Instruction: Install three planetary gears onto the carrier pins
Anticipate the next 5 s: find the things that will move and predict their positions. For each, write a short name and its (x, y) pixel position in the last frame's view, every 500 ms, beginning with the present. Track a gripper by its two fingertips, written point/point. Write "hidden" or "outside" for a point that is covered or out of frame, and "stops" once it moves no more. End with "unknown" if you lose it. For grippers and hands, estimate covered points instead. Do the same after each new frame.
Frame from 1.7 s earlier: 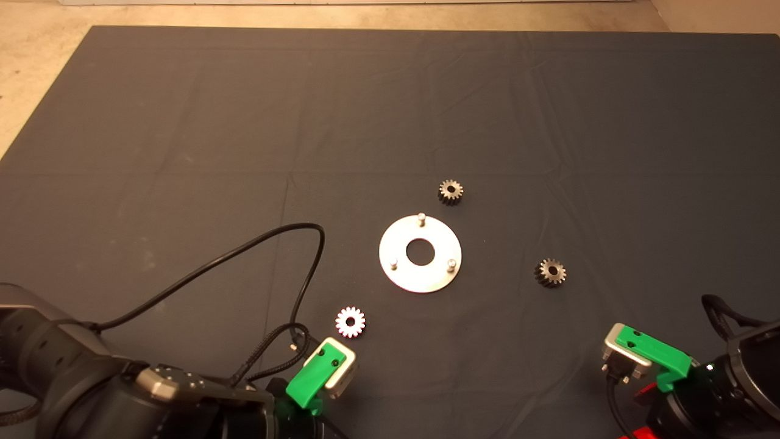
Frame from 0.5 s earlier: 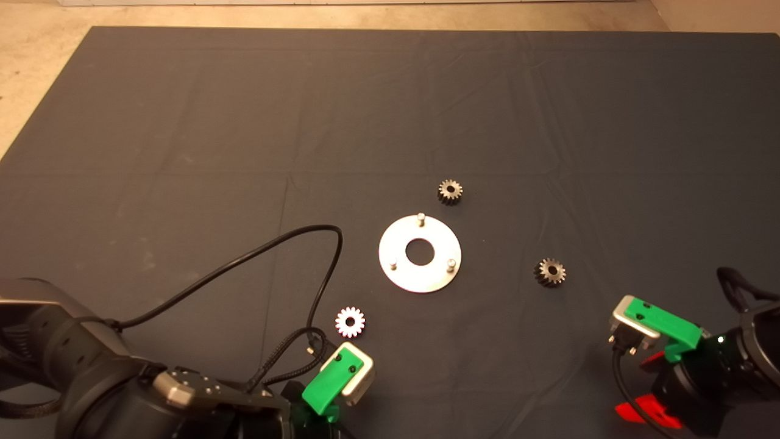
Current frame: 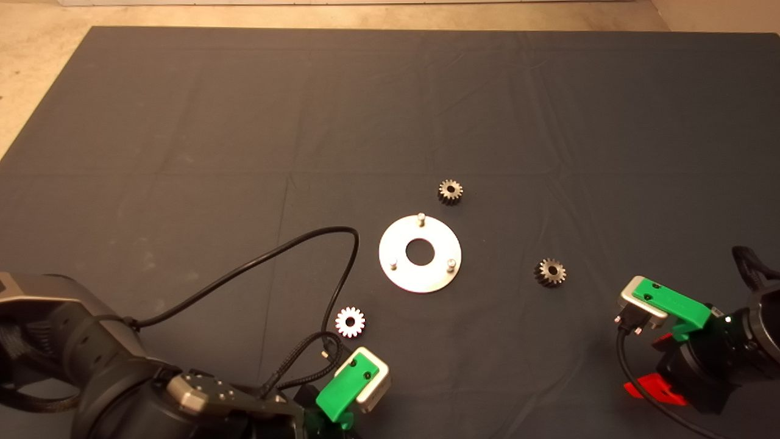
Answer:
robot's right gripper: (631, 385)/(655, 350) (584, 347)/(610, 318) (576, 324)/(601, 297) (583, 302)/(609, 276) (559, 297)/(584, 271) (549, 292)/(574, 267) (552, 299)/(576, 274) (553, 297)/(578, 273) (554, 293)/(579, 269) (554, 293)/(576, 273) (553, 292)/(574, 273)

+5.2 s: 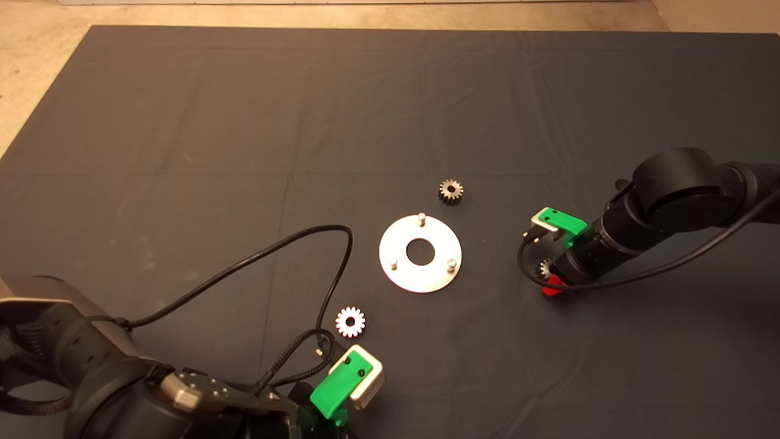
small steel gear: (551, 272) (551, 272) (551, 272) (551, 273) (548, 281) (525, 282) (495, 279) (467, 267) (462, 260) (459, 258) (456, 258)
robot's right gripper: (548, 290)/(569, 271) (544, 286)/(561, 271) (547, 284)/(560, 272) (547, 283)/(559, 272) (545, 293)/(556, 282) (541, 298)/(550, 285) (497, 291)/(504, 274) (471, 277)/(478, 261) (459, 270)/(467, 254) (462, 260)/(469, 245) (453, 263)/(460, 248)

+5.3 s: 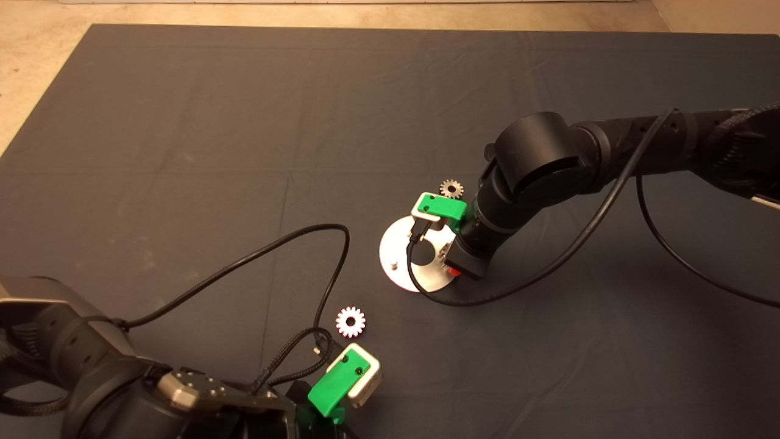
robot's right gripper: (454, 267)/(461, 252) (454, 270)/(461, 255) (454, 273)/(462, 258) (455, 268)/(462, 254) (456, 267)/(463, 253) (456, 268)/(463, 253) (455, 268)/(464, 252) (454, 271)/(465, 250) (448, 275)/(461, 249) (438, 267)/(454, 241) (451, 237)/(472, 212)

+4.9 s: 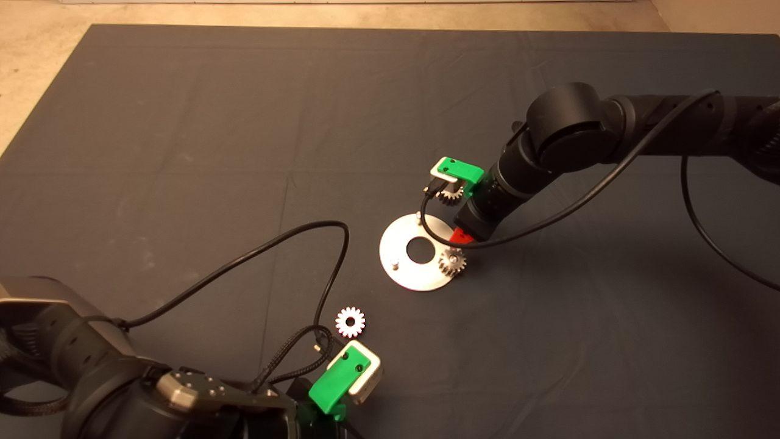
robot's right gripper: (451, 241)/(470, 216) (456, 222)/(477, 198) (454, 213)/(475, 190) (446, 209)/(467, 186) (452, 203)/(472, 181) (453, 200)/(470, 181) (452, 200)/(469, 181) (445, 199)/(461, 180) (445, 196)/(459, 181) stops

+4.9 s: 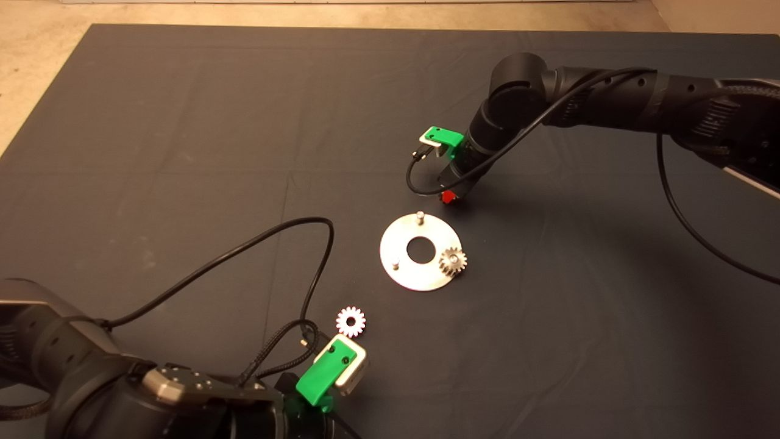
small steel gear: (451, 191) (450, 193) (448, 199) (448, 203) (446, 197) (442, 192) (440, 203) (438, 205) (436, 205) (432, 203) (428, 212)
robot's right gripper: (447, 199)/(458, 186) (447, 199)/(457, 188) (443, 206)/(453, 195) (447, 209)/(456, 199) (445, 202)/(453, 190) (441, 199)/(449, 186) (440, 207)/(448, 195) (439, 207)/(446, 195) (436, 210)/(444, 198) (430, 208)/(438, 196) (428, 217)/(436, 205)

